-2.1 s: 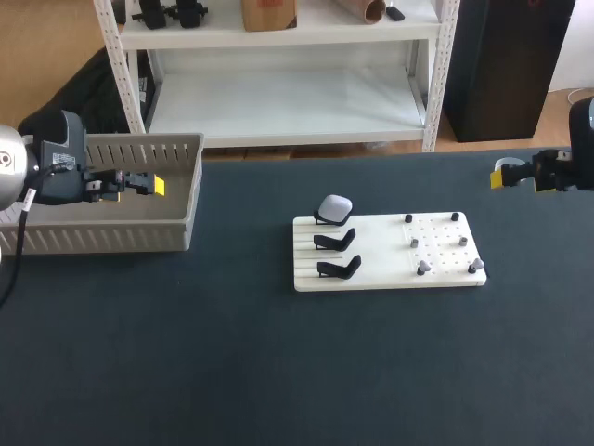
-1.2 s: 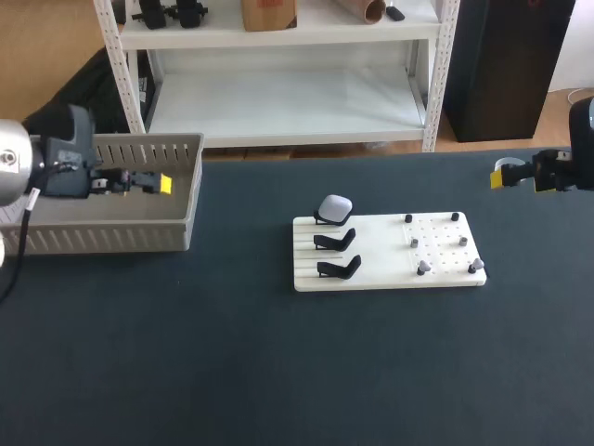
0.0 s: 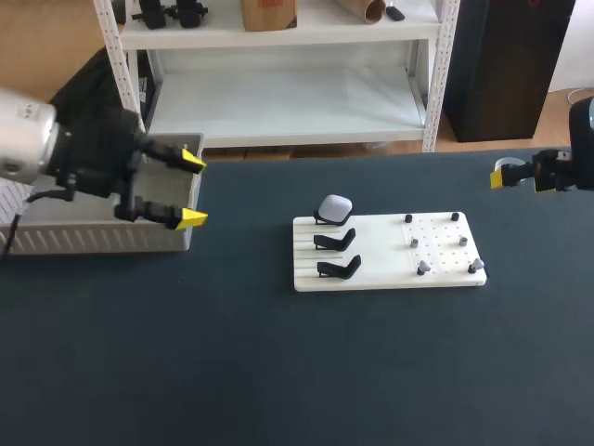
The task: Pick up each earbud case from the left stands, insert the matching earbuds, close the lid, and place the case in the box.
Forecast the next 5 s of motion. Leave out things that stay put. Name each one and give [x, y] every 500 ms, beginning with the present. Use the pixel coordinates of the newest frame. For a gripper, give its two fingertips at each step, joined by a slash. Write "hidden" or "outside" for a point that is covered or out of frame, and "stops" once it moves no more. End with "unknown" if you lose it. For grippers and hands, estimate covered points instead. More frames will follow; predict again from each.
lavender earbud case: [335, 209] [335, 209] [335, 209] [335, 209] [335, 209] [335, 209] [335, 209] [335, 209] [337, 205] [332, 191] [342, 187]
robot's left gripper: [201, 170]/[202, 216] [255, 168]/[260, 209] [297, 179]/[300, 215] [304, 179]/[309, 215] [311, 192]/[314, 209] [317, 199]/[320, 215] [325, 200]/[329, 218] [331, 203]/[334, 219] [335, 209]/[337, 217] [331, 195]/[332, 203] [339, 184]/[340, 193]
robot's right gripper: [495, 183]/[536, 186] [495, 183]/[536, 186] [495, 182]/[536, 186] [495, 182]/[536, 186] [495, 182]/[536, 186] [495, 182]/[536, 186] [495, 182]/[536, 186] [495, 182]/[536, 186] [495, 182]/[536, 186] [495, 182]/[536, 186] [448, 188]/[489, 187]

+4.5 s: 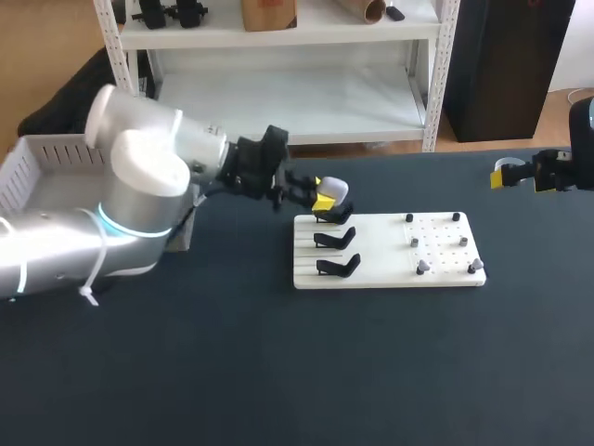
lavender earbud case: [332, 191] [342, 187] [352, 182] [360, 179] [359, 180] [359, 180] [361, 179] [346, 174] [324, 168] stops
robot's left gripper: [331, 195]/[332, 203] [339, 184]/[340, 193] [357, 177]/[358, 188] [360, 181]/[361, 191] [361, 185]/[361, 196] [362, 181]/[363, 192] [362, 185]/[362, 196] [349, 181]/[350, 190] [326, 173]/[327, 182] stops
robot's right gripper: [495, 182]/[536, 186] [448, 188]/[489, 187] [386, 201]/[426, 196] [375, 190]/[414, 186] [377, 182]/[416, 178] [369, 192]/[407, 187] [373, 179]/[412, 174] [398, 195]/[439, 187] [428, 240]/[478, 231] [450, 281]/[505, 265] [467, 281]/[495, 269]

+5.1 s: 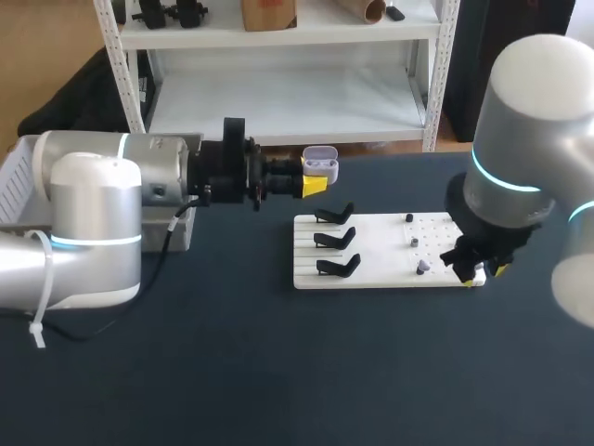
lavender earbud: [476, 266] [476, 266] [476, 266] [476, 266] [478, 258] [448, 225] [413, 201] [379, 180] [344, 160] [338, 158] [331, 157]
robot's right gripper: [470, 281]/[492, 271] [475, 275]/[495, 265] [473, 274]/[492, 263] [476, 275]/[490, 267] [477, 263]/[485, 258] [448, 228]/[458, 223] [398, 185]/[407, 179] [387, 174]/[396, 168] [342, 165]/[353, 161] [326, 159]/[337, 159] [328, 156]/[339, 157]

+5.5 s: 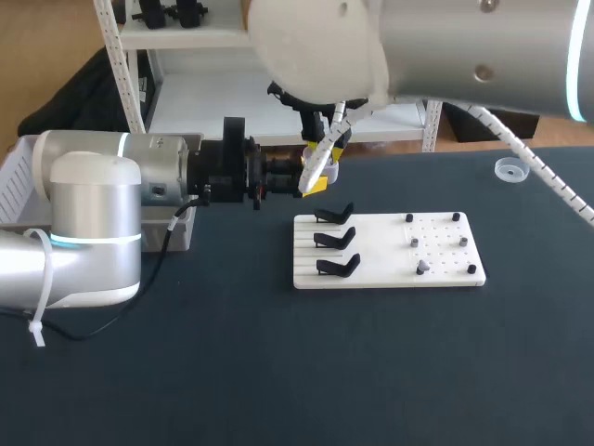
robot's right gripper: [327, 156]/[337, 159] [326, 159]/[336, 161] [324, 159]/[334, 161] [327, 161]/[337, 163] [326, 164]/[336, 165] [323, 165]/[339, 168] [316, 155]/[338, 157] [337, 182]/[381, 191] [383, 225]/[447, 248] [388, 232]/[450, 260] [388, 253]/[449, 272]

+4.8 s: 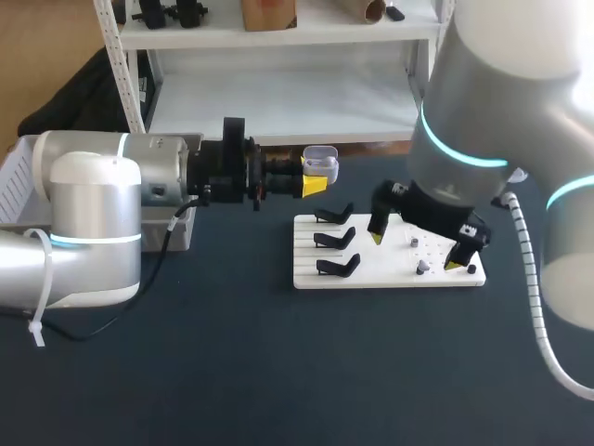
lavender earbud: [423, 267] [423, 267] [423, 267] [423, 267] [423, 267] [423, 267] [415, 252] [402, 228] [388, 204] [342, 162] [318, 156]
robot's right gripper: [385, 241]/[447, 264] [397, 261]/[455, 279] [401, 267]/[454, 285] [410, 267]/[436, 275] [413, 269]/[434, 274] [418, 272]/[431, 275] [419, 274]/[429, 276] [414, 261]/[425, 262] [382, 206]/[393, 205] [338, 158]/[349, 155] [309, 155]/[319, 152]

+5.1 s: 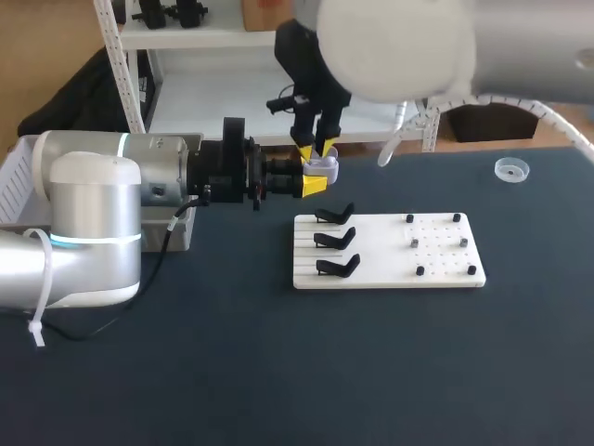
lavender earbud case: [320, 165] [320, 165] [320, 165] [320, 165] [320, 165] [320, 165] [320, 165] [320, 166] [321, 169] [311, 163] [273, 139]
robot's left gripper: [324, 172]/[325, 181] [324, 172]/[325, 181] [324, 172]/[325, 181] [325, 172]/[326, 181] [324, 172]/[325, 181] [324, 172]/[326, 181] [324, 172]/[325, 181] [324, 172]/[325, 181] [324, 173]/[326, 181] [323, 170]/[324, 179] [255, 132]/[257, 142]
robot's right gripper: [309, 156]/[319, 153] [311, 158]/[320, 156] [314, 160]/[324, 157] [315, 163]/[324, 160] [313, 164]/[323, 161] [310, 162]/[323, 158] [315, 127]/[328, 126] [323, 147]/[332, 146] [329, 154]/[336, 154] [328, 134]/[351, 139] [365, 176]/[422, 198]

